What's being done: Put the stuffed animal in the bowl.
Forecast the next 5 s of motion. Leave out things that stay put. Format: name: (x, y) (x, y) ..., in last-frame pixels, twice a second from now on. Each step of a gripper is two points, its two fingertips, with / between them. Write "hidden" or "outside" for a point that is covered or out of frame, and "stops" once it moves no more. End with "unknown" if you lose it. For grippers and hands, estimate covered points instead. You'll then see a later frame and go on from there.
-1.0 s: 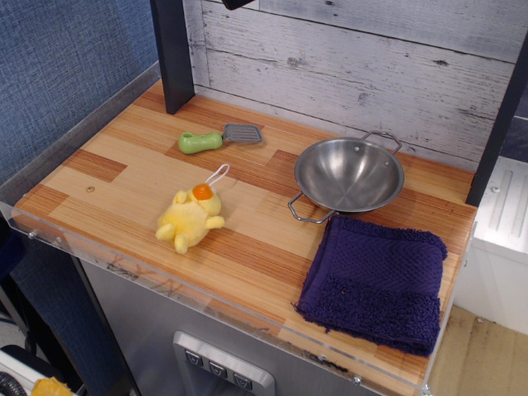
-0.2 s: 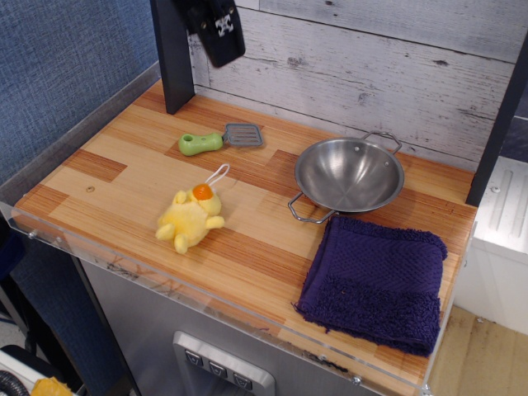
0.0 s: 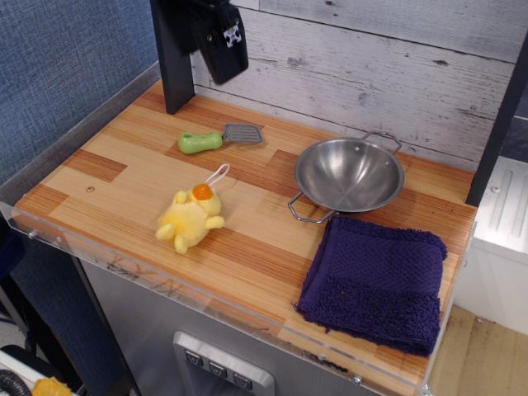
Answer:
yellow stuffed duck: (191, 218) (191, 218) (191, 218) (191, 218) (191, 217) (191, 215) (196, 212) (187, 175) (210, 108) (299, 88) (322, 128)
black robot gripper: (183, 54)/(230, 77) (177, 133)/(225, 151) (179, 169)/(219, 191) (166, 187)/(210, 211) (161, 198)/(208, 221) (175, 201)/(215, 222) (185, 200)/(212, 214) (178, 163)/(200, 174) (206, 90)/(227, 105) (292, 71)/(311, 87) (316, 110)/(332, 128)

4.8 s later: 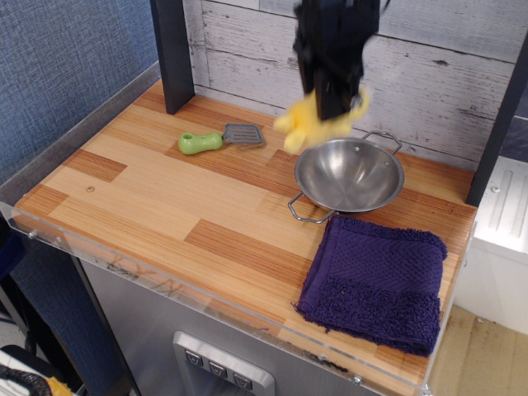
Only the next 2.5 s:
yellow stuffed duck: (322, 116) (323, 146) (323, 177) (328, 181) stops
black robot gripper: (315, 97)/(332, 115) (317, 129)/(331, 148) (318, 162)/(330, 181) (318, 162)/(336, 190) (320, 149)/(340, 183) (327, 84)/(346, 122)

